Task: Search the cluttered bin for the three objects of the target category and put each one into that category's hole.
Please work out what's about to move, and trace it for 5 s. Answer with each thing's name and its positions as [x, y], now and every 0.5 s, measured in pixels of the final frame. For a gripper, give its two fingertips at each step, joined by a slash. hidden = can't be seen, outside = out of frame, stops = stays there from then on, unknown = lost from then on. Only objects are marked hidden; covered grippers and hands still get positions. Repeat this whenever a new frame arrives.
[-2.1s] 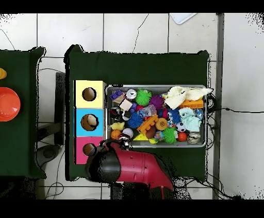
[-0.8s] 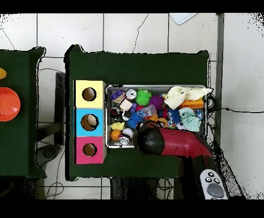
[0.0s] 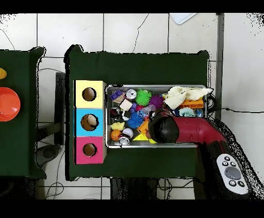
cream knitted cloth: [186, 95] [186, 95] [186, 95] [186, 95] [186, 95] [186, 95] [186, 96] [187, 97] [188, 97] [186, 98] [177, 101]
gripper: [159, 110]/[167, 108] [160, 95]/[169, 93] [164, 82]/[173, 80] [175, 82]/[184, 80] [177, 87]/[185, 86] [173, 91]/[182, 90] [170, 98]/[178, 96] [172, 100]/[179, 97] [178, 99]/[178, 99] [174, 101]/[174, 101] [160, 107]/[160, 107]

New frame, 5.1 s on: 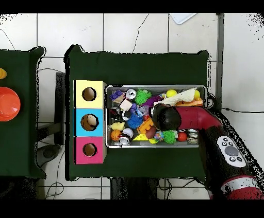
cream knitted cloth: [175, 101] [156, 112] [149, 118] [146, 121] stops
small multicoloured wrapped item: [163, 97] [158, 98] [158, 98] [158, 98] [158, 98] [158, 98] hidden hidden hidden hidden hidden
long orange toy brick: [147, 125] [144, 132] [141, 132] stops
purple spiky ball: [154, 103] [150, 105] [151, 106] [151, 107] [151, 107] [151, 107] hidden hidden [148, 107] stops
gripper: [158, 107]/[158, 107] [141, 112]/[141, 112] [132, 118]/[132, 118] [133, 120]/[133, 120] [131, 122]/[139, 120] [133, 121]/[141, 119] [141, 111]/[150, 110] [152, 99]/[161, 98] [157, 97]/[165, 96] [157, 99]/[165, 98] [157, 100]/[164, 98]

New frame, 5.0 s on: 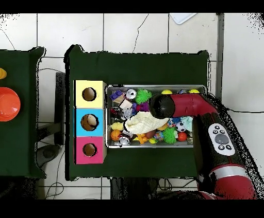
gripper: [157, 100]/[164, 98] [158, 98]/[166, 96] [158, 98]/[166, 96] [158, 97]/[166, 96] [157, 94]/[164, 93] [157, 91]/[165, 90] [157, 88]/[165, 87] [159, 91]/[167, 90] [159, 92]/[167, 91] [158, 91]/[165, 91] [153, 90]/[160, 90]

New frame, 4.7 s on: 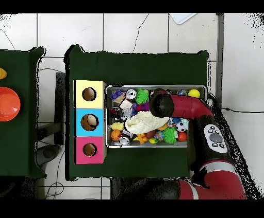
gripper: [156, 91]/[164, 91] [152, 90]/[160, 89] [154, 91]/[162, 91] [157, 95]/[165, 94] [157, 95]/[164, 95] [154, 94]/[162, 94] [153, 94]/[161, 94] [152, 94]/[160, 94] [152, 94]/[159, 94] [156, 97]/[163, 96] [160, 99]/[167, 97]

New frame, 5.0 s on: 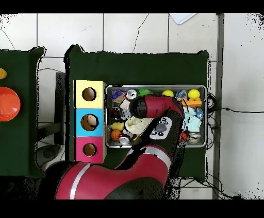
gripper: [160, 99]/[167, 97] [165, 100]/[172, 99] [163, 100]/[170, 103] [157, 104]/[163, 107] [155, 102]/[162, 105] [155, 99]/[162, 100] [160, 97]/[160, 97] [160, 98]/[160, 98] [157, 97]/[165, 98] stops

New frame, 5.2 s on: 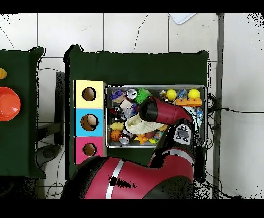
small multicoloured wrapped item: [163, 94] [163, 94] [165, 93] [165, 93] [166, 94] [168, 90] [167, 84] [160, 87] [143, 89] [124, 86] [111, 86]
yellow ball: [171, 95] [172, 95] [172, 94] [173, 94] [174, 94] hidden hidden hidden [165, 95] stops
gripper: [158, 97]/[165, 97] [159, 96]/[166, 97] [163, 95]/[163, 95] [164, 95]/[164, 95] [165, 97]/[165, 97] [165, 96]/[165, 96] [166, 89]/[166, 89] [159, 92]/[159, 92] [144, 94]/[144, 94] [124, 92]/[124, 92] [109, 91]/[109, 91]

